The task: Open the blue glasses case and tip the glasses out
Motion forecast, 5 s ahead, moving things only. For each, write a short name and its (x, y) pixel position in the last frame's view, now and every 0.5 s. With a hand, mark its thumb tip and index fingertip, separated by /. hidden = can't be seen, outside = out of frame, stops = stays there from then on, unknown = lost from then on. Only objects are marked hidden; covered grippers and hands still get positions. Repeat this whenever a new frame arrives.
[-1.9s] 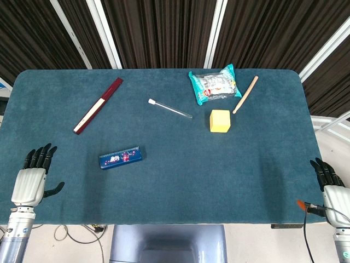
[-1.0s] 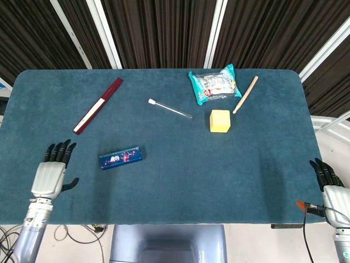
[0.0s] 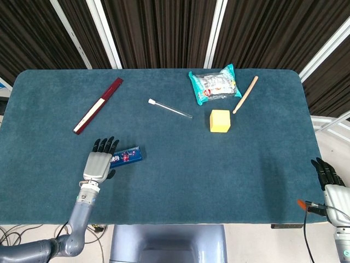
blue glasses case: (121, 158) (120, 157) (120, 157) (120, 157) (120, 157) (120, 157) (121, 157) (122, 157) (123, 154) (123, 150) (123, 150)
left robot hand: (115, 170)/(119, 140) (110, 165)/(113, 135) (109, 164)/(114, 136) (108, 163)/(115, 137) (108, 163)/(115, 137) (107, 163)/(115, 137) (108, 162)/(116, 137) (108, 160)/(116, 138) (102, 150)/(109, 131) (97, 146)/(103, 126) (101, 163)/(109, 142)

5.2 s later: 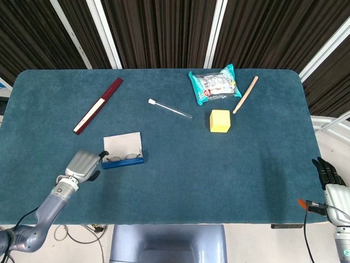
blue glasses case: (123, 150) (122, 151) (121, 159) (126, 172) (126, 172) (126, 173) (124, 178) (121, 182) stops
wire-rimmed glasses: (124, 158) (124, 159) (127, 164) (134, 169) (134, 169) (133, 169) (130, 171) (124, 173) stops
left robot hand: (99, 172)/(108, 153) (99, 178)/(108, 162) (108, 189)/(117, 172) (129, 192)/(140, 174) (131, 177)/(143, 154) (127, 170)/(137, 150) (116, 170)/(125, 151) (105, 172)/(111, 157) (112, 171)/(117, 157) (124, 170)/(128, 158) (124, 169)/(128, 159)

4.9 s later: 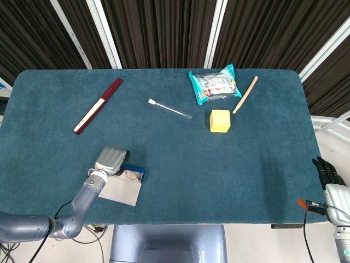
blue glasses case: (121, 182) (121, 182) (121, 182) (121, 183) (119, 181) (101, 173) (91, 168) (87, 165) (87, 163) stops
wire-rimmed glasses: (124, 173) (124, 173) (124, 173) (124, 174) (121, 172) (103, 163) (92, 159) (88, 156) (88, 154) (88, 155) (88, 173)
left robot hand: (124, 169)/(128, 159) (125, 170)/(129, 160) (125, 170)/(128, 161) (125, 171)/(128, 162) (121, 169)/(124, 161) (102, 162)/(105, 152) (91, 157)/(93, 147) (88, 154)/(90, 144) (87, 152)/(90, 142) stops

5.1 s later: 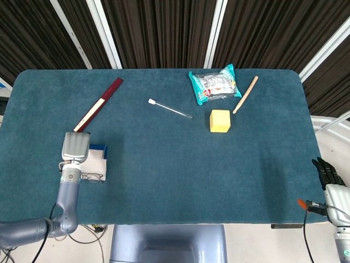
blue glasses case: (87, 162) (92, 161) (95, 157) stops
wire-rimmed glasses: (87, 177) (87, 176) (87, 176) (87, 176) (87, 176) (87, 176) (88, 176) (90, 175) (104, 174) (132, 171) (141, 172)
left robot hand: (87, 152)/(89, 140) (92, 150)/(95, 126) (90, 159)/(91, 141) (86, 173)/(87, 165) (82, 175)/(82, 170) (84, 175)/(85, 171) (86, 175)/(87, 171) (89, 175)/(90, 171) (103, 174)/(104, 169) (131, 171)/(132, 167) (134, 171)/(136, 156)

